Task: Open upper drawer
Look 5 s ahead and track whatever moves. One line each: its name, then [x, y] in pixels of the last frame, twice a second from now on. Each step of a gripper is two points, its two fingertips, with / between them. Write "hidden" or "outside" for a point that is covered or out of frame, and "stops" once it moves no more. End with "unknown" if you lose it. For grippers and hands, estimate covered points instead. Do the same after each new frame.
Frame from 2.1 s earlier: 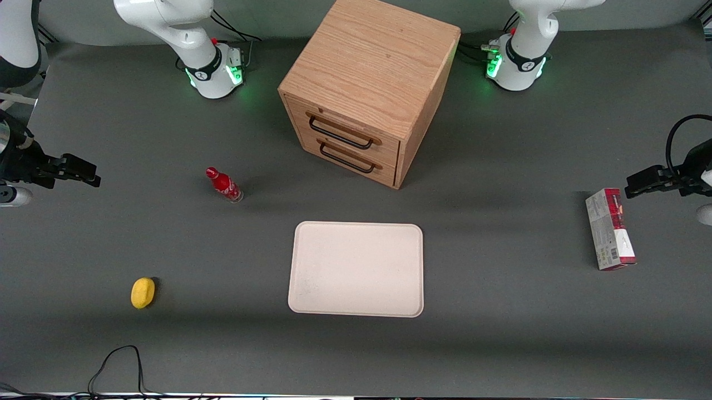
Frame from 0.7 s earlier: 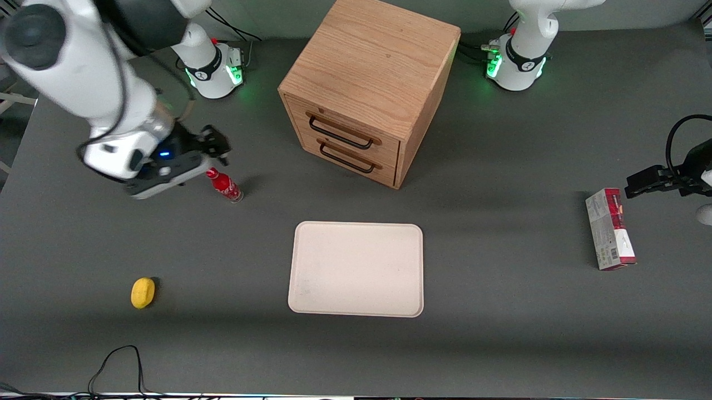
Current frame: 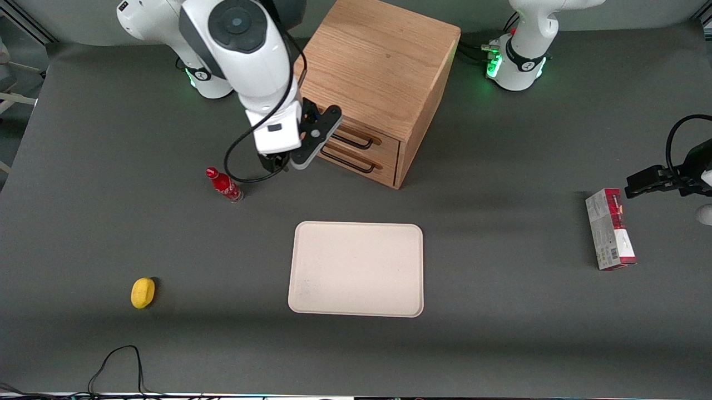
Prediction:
wooden upper drawer with black handle: [362, 91] [362, 91] [362, 91] [362, 91] [362, 91] [362, 91] [362, 91] [362, 91] [360, 94] [356, 102] [350, 113]
gripper: [286, 167]/[311, 136] [310, 153]/[327, 120] [312, 151]/[326, 115] [312, 151]/[326, 115] [322, 154]/[336, 120] [326, 159]/[339, 126] [327, 162]/[340, 130] [322, 168]/[336, 136] [324, 172]/[338, 141] [322, 180]/[337, 150] [314, 192]/[332, 162]

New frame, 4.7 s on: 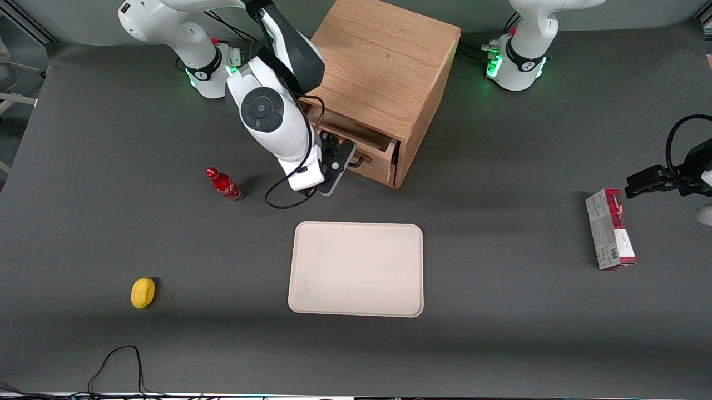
wooden upper drawer with black handle: [354, 106] [347, 120] [341, 131] [335, 141] [329, 151] [324, 162] [320, 169] stops
gripper: [317, 187]/[333, 157] [306, 203]/[325, 173] [299, 217]/[320, 187] [291, 230]/[312, 201] [278, 240]/[302, 212] [270, 248]/[294, 220] [260, 257]/[285, 229] [247, 254]/[275, 225] [178, 236]/[214, 208] [116, 222]/[161, 203] [62, 204]/[107, 193]

